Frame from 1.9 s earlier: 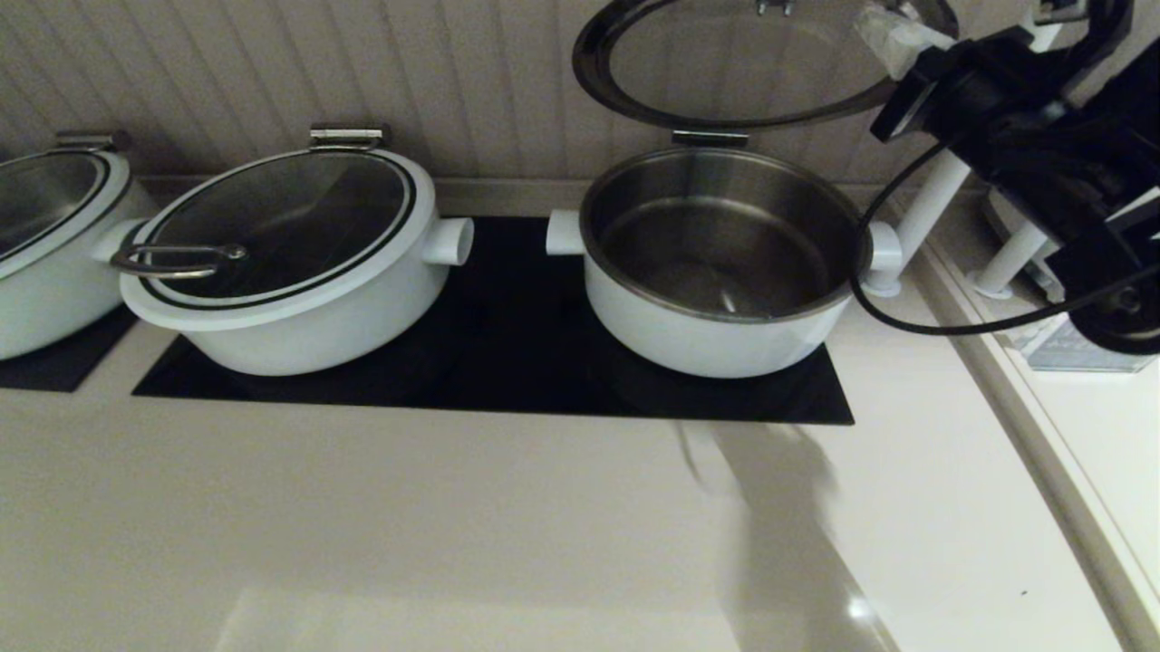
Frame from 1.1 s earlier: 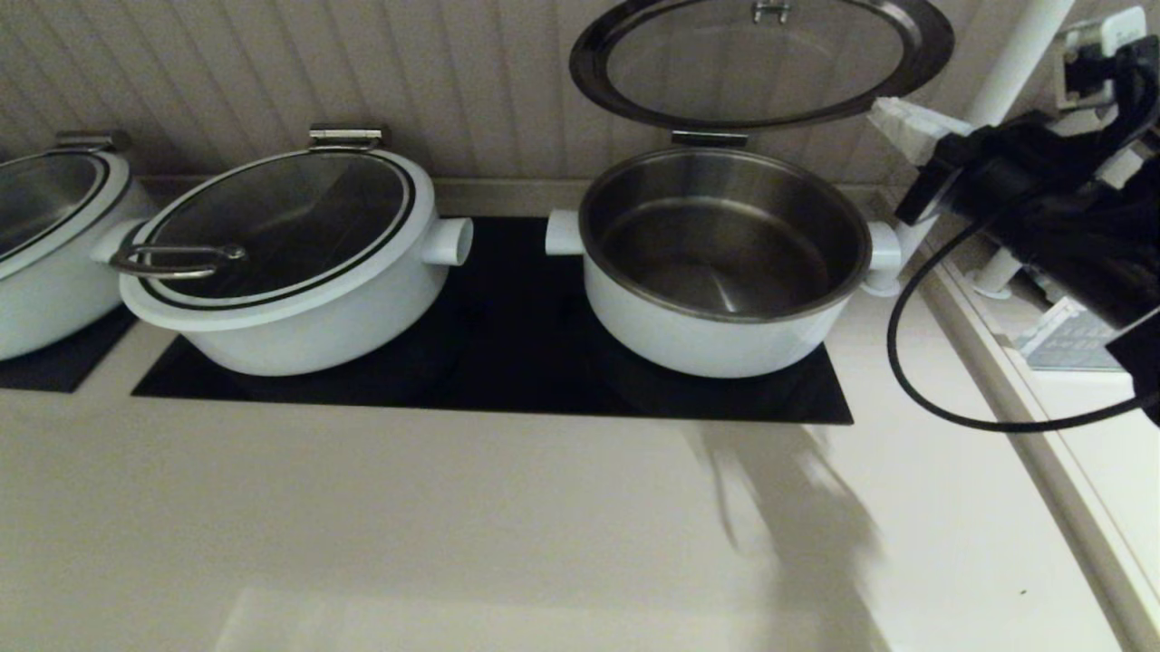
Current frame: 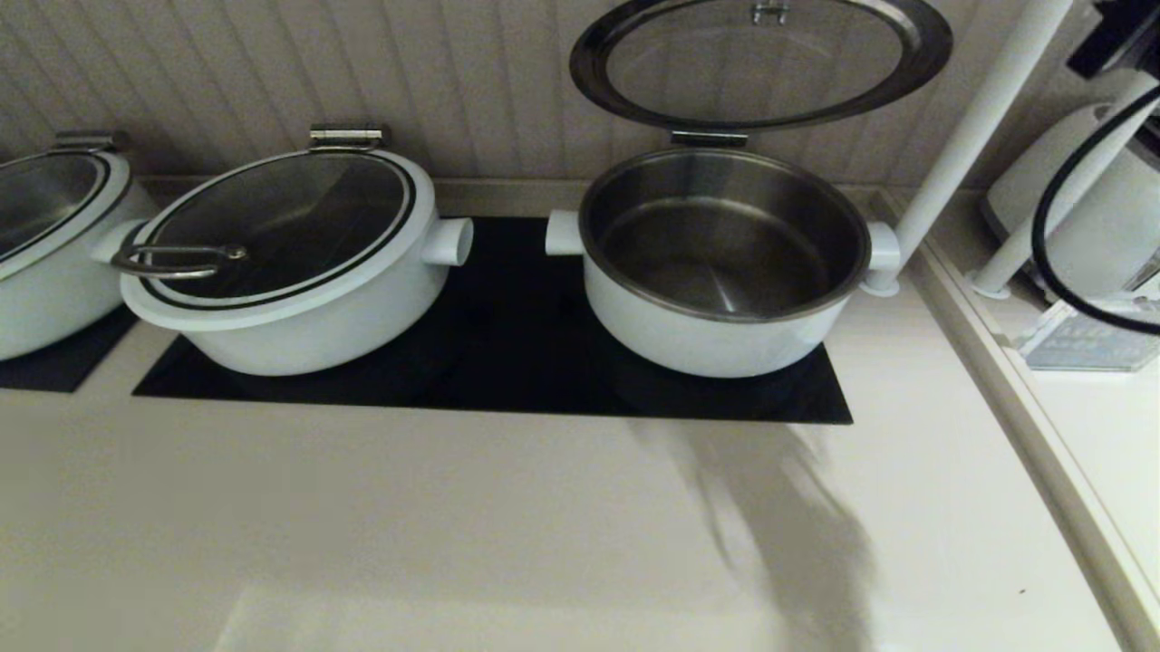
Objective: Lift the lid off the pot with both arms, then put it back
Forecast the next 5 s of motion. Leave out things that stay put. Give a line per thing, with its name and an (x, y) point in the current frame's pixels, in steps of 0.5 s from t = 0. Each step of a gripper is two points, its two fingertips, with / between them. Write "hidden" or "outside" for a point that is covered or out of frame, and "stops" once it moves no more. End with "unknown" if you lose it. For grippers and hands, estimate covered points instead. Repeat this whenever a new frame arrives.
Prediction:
white-rimmed glass pot lid: (761, 51) (761, 51) (761, 51) (759, 70) (756, 91) (752, 112) (745, 136) (737, 166) (734, 183) (731, 201) (728, 213)
robot's right gripper: outside outside outside outside (892, 45)/(895, 43) (893, 88)/(896, 86) (888, 131)/(890, 129) (875, 169)/(877, 167) (867, 196)/(870, 194) (857, 229)/(859, 227) (844, 252)/(846, 250)

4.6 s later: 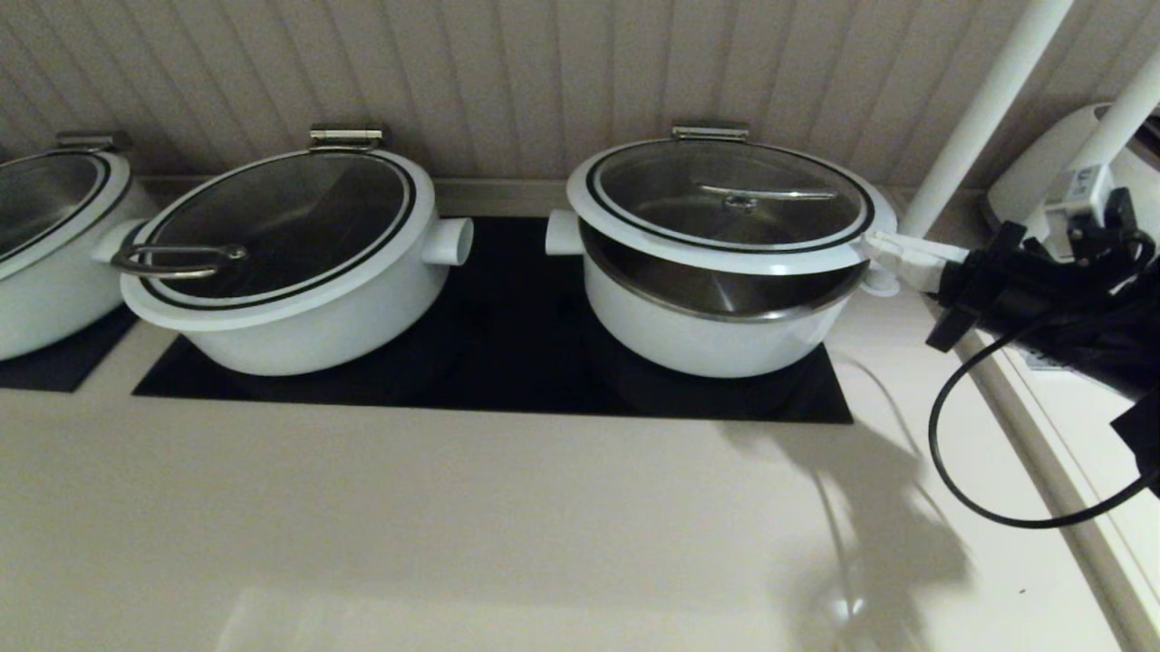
white-rimmed glass pot lid: (730, 205) (727, 216) (724, 226) stops
robot's right gripper: (854, 237)/(856, 234) (841, 256)/(843, 254) (831, 275)/(832, 273) (824, 294)/(826, 292) (823, 300)/(825, 298) (840, 301)/(841, 299) (894, 287)/(896, 284) (1033, 268)/(1036, 266) (1092, 387)/(1096, 384) outside outside

